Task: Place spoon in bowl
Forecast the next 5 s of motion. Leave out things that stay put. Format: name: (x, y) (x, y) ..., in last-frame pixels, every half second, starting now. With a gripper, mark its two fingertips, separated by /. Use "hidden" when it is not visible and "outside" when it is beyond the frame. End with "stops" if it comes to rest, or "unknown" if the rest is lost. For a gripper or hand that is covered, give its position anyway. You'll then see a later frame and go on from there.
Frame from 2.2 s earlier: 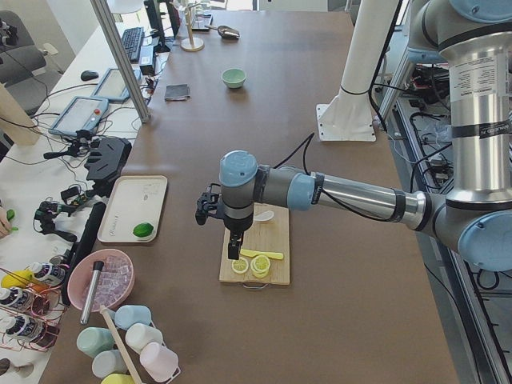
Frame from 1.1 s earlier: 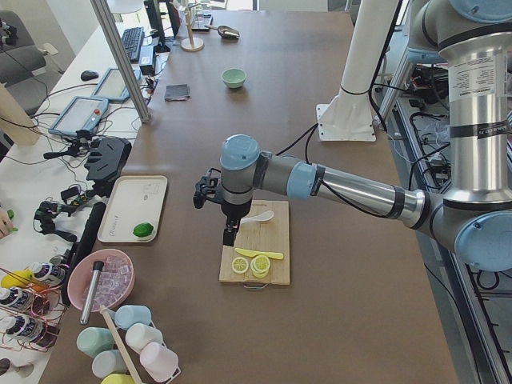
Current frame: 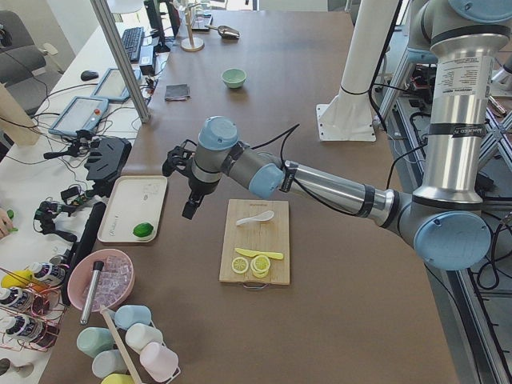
green bowl: (234, 78) (234, 78) (234, 78) (233, 79) (233, 80) (236, 89) (242, 103) (245, 109) (246, 112) stops
robot's left gripper: (189, 217)/(202, 194) (192, 212)/(206, 191) (193, 212)/(207, 191) (193, 212)/(207, 192) (193, 213)/(207, 192) (193, 214)/(207, 193) (193, 213)/(207, 193) (194, 213)/(208, 192) (197, 213)/(209, 191) (227, 218)/(230, 194) (243, 223)/(242, 202)
robot's right gripper: (248, 9)/(245, 4) (236, 40)/(237, 34) (237, 66)/(241, 60) (240, 75)/(244, 69) (239, 76)/(240, 75) (235, 79)/(235, 79) (246, 96)/(247, 95) (252, 107)/(254, 106) (240, 99)/(248, 94) (228, 69)/(235, 61) (227, 29)/(230, 23)

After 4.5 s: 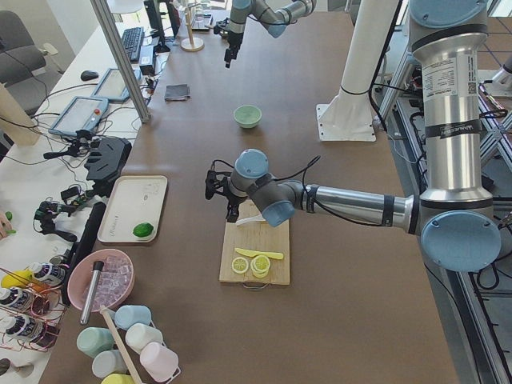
white spoon: (258, 218) (258, 218) (258, 218) (258, 218) (258, 218) (257, 216) (254, 199) (250, 172) (244, 133) (243, 114) (244, 115)
robot's left gripper: (228, 218)/(230, 195) (243, 223)/(242, 202) (247, 229)/(247, 211) (247, 229)/(247, 214) (247, 227)/(247, 215) (248, 227)/(248, 216) (247, 212)/(248, 209) (238, 170)/(238, 167) (234, 130)/(234, 127) (239, 116)/(238, 114) (241, 119)/(240, 113)
robot's right gripper: (228, 68)/(234, 60) (227, 28)/(230, 22) (232, 11)/(233, 6) (233, 10)/(234, 5) (233, 10)/(234, 5) (233, 10)/(234, 5) (233, 10)/(234, 5) (236, 11)/(238, 5) stops

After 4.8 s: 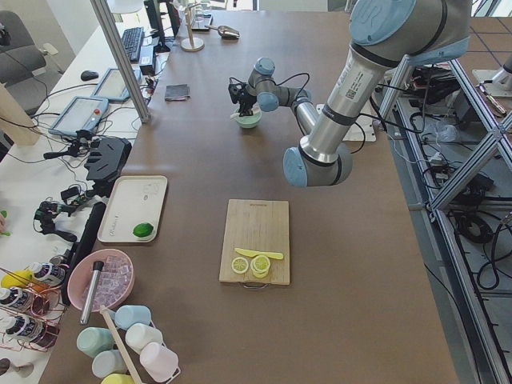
robot's left gripper: (240, 117)/(240, 115) (239, 128)/(238, 117) (217, 168)/(221, 150) (200, 227)/(214, 206) (229, 274)/(242, 249) (232, 277)/(244, 251) (240, 278)/(251, 251) (247, 273)/(251, 244) (246, 270)/(249, 241) stops
robot's right gripper: (237, 10)/(239, 4) (239, 11)/(240, 5) (249, 13)/(251, 7) (254, 9)/(256, 3) (259, 4)/outside (260, 4)/outside stops

